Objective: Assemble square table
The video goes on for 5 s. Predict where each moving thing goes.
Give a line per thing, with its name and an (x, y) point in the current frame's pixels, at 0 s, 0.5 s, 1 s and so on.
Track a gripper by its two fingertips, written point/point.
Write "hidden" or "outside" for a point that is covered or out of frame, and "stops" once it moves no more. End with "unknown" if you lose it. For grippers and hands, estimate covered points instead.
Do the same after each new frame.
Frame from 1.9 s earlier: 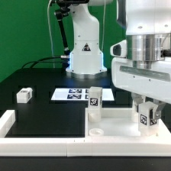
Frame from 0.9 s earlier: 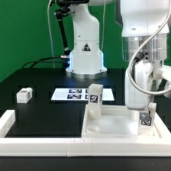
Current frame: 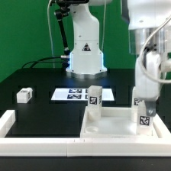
gripper: (154, 106)/(151, 116) (153, 89)/(152, 95) (153, 89)/(152, 96) (137, 86)/(140, 91) (99, 77)/(114, 79) (93, 78)/(117, 79) (52, 83)/(77, 83) (20, 84)/(45, 84) (24, 85)/(49, 85) (5, 86)/(28, 85) (5, 87)/(26, 86)

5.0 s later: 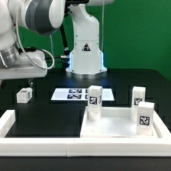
white table leg: (25, 95) (25, 95) (25, 95) (25, 95) (24, 95) (24, 87) (25, 77) (26, 73) (36, 70) (55, 69) (78, 76)
gripper: (5, 87)/(26, 86) (14, 92)/(34, 92) (16, 93)/(36, 93) (13, 92)/(32, 92) (18, 92)/(26, 92) (17, 92)/(26, 92) (20, 79)/(29, 79) (17, 72)/(26, 72) (38, 65)/(48, 66) (43, 66)/(54, 67) (66, 70)/(78, 72)

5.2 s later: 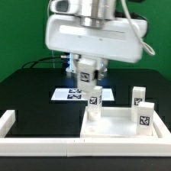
white square tabletop: (120, 124) (120, 124) (120, 124) (120, 124) (119, 124) (118, 123) (117, 122) stops
white table leg: (145, 119) (145, 119) (145, 119) (145, 119) (146, 118) (146, 116) (145, 115) stops
white table leg: (87, 79) (87, 81) (88, 92) (89, 104) (91, 111) (95, 112) (95, 114) (95, 115) stops
white table leg: (95, 103) (95, 103) (95, 103) (95, 103) (93, 103) (89, 104) (88, 104) (88, 104) stops
white table leg: (138, 104) (138, 104) (138, 104) (138, 104) (136, 104) (131, 102) (130, 102) (130, 102) stops
gripper: (82, 75)/(94, 78) (84, 79)/(97, 81) (78, 91)/(90, 92) (85, 101)/(97, 103) (86, 110)/(99, 111) (90, 109)/(103, 110) (92, 111)/(105, 113) (90, 114)/(103, 116) (82, 113)/(111, 117) (82, 113)/(111, 117) (76, 106)/(105, 110)

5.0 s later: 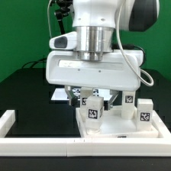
white square tabletop: (116, 123) (116, 123) (116, 123) (116, 123) (117, 123) (121, 125) stops
white table leg: (145, 115) (145, 115) (145, 115) (145, 115) (145, 117) (147, 119) stops
white table leg: (87, 104) (87, 104) (87, 104) (87, 104) (89, 104) (94, 104) stops
white table leg: (128, 102) (128, 102) (128, 102) (129, 102) (131, 103) (137, 104) stops
gripper: (76, 106)/(105, 110) (76, 106)/(104, 110) (85, 108)/(102, 111) (88, 108)/(99, 111) (88, 109)/(90, 113) (93, 109)/(89, 114) (95, 108)/(105, 117) (82, 109)/(105, 116) (80, 110)/(103, 114) (85, 111)/(97, 113) (87, 111)/(97, 114)

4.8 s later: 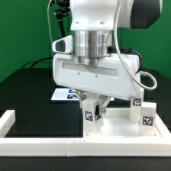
white table leg: (93, 117) (92, 117) (93, 117) (96, 117) stops
gripper: (87, 110)/(98, 113) (86, 111)/(96, 114) (87, 111)/(96, 114) (98, 111)/(99, 115) (99, 110)/(98, 118) (93, 110)/(109, 118) (88, 111)/(117, 115) (94, 112)/(107, 114) (94, 112)/(103, 115) (95, 112)/(96, 116) (92, 111)/(105, 118)

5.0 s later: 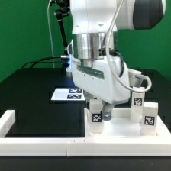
gripper: (92, 111)/(105, 118) (86, 111)/(108, 118) (81, 112)/(111, 115) (89, 112)/(101, 115) (90, 112)/(94, 116) (92, 112)/(91, 116) (89, 109)/(102, 119) (81, 110)/(106, 117) (87, 112)/(110, 116) (93, 112)/(103, 116) (94, 112)/(97, 117)

